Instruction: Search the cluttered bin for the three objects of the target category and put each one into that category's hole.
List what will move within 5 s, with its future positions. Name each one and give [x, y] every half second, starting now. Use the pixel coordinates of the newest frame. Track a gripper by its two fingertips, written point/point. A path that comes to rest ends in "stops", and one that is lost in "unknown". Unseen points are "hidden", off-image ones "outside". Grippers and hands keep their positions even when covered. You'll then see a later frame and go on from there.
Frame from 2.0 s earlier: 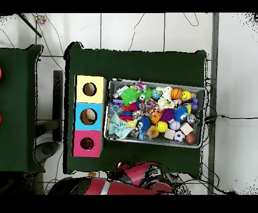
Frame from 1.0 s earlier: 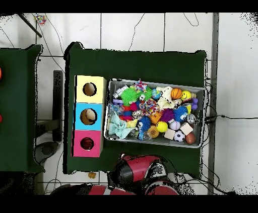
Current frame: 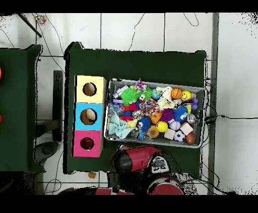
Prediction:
robot gripper: [125, 152]/[134, 152] [125, 150]/[134, 150] [124, 148]/[133, 149] [123, 147]/[132, 147] [124, 145]/[133, 144] [125, 144]/[135, 143] [125, 143]/[134, 142] [124, 140]/[133, 139] [126, 134]/[135, 133] [127, 126]/[136, 125] [124, 123]/[134, 121]

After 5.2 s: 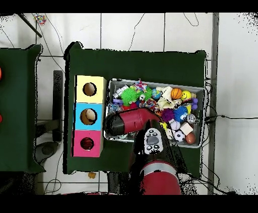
pale yellow plush toy: hidden hidden hidden hidden hidden hidden [127, 124] [115, 141] [99, 159] [94, 171] [97, 176]
robot gripper: [123, 123]/[132, 121] [125, 122]/[134, 120] [127, 122]/[137, 120] [130, 122]/[134, 121] [129, 121]/[133, 120] [129, 120]/[133, 120] [124, 126]/[129, 126] [111, 143]/[115, 143] [96, 161]/[100, 161] [91, 173]/[95, 174] [93, 178]/[97, 179]

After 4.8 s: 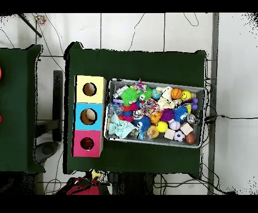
pale yellow plush toy: [96, 175] [98, 177] [100, 171] [106, 158] [105, 144] hidden hidden hidden hidden hidden hidden
robot gripper: [92, 177]/[96, 178] [94, 178]/[98, 180] [97, 173]/[101, 175] [102, 160]/[106, 161] [101, 146]/[106, 146] [81, 140]/[85, 139] [63, 133]/[67, 133] [63, 130]/[68, 129] [70, 128]/[74, 128] [73, 128]/[77, 127] [77, 127]/[82, 126]

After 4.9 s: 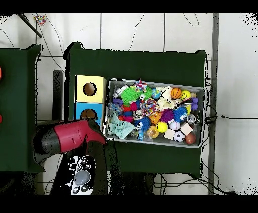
pale yellow plush toy: hidden [94, 125] [104, 136] [100, 148] [96, 156] [101, 157] [106, 158] [107, 157] [102, 157] [97, 159] hidden
robot gripper: [75, 127]/[79, 126] [87, 126]/[92, 127] [101, 138]/[105, 138] [97, 150]/[101, 151] [93, 158]/[98, 159] [98, 160]/[103, 161] [103, 161]/[107, 161] [104, 159]/[108, 160] [99, 160]/[103, 160] [94, 161]/[99, 161] [90, 162]/[95, 161]

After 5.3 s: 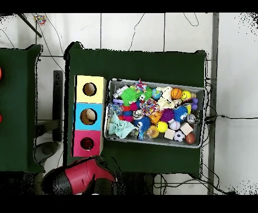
robot gripper: [88, 162]/[92, 162] [86, 160]/[91, 159] [87, 154]/[91, 153] [86, 148]/[90, 147] [84, 145]/[88, 144] [84, 144]/[88, 143] [84, 143]/[89, 142] stops

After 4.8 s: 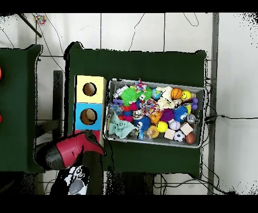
robot gripper: [85, 143]/[89, 142] [82, 144]/[91, 141] [79, 143]/[89, 141] [75, 143]/[86, 142] [71, 143]/[82, 143] [67, 143]/[78, 144] [68, 144]/[79, 145] [75, 146]/[85, 147] [81, 147]/[92, 147] stops

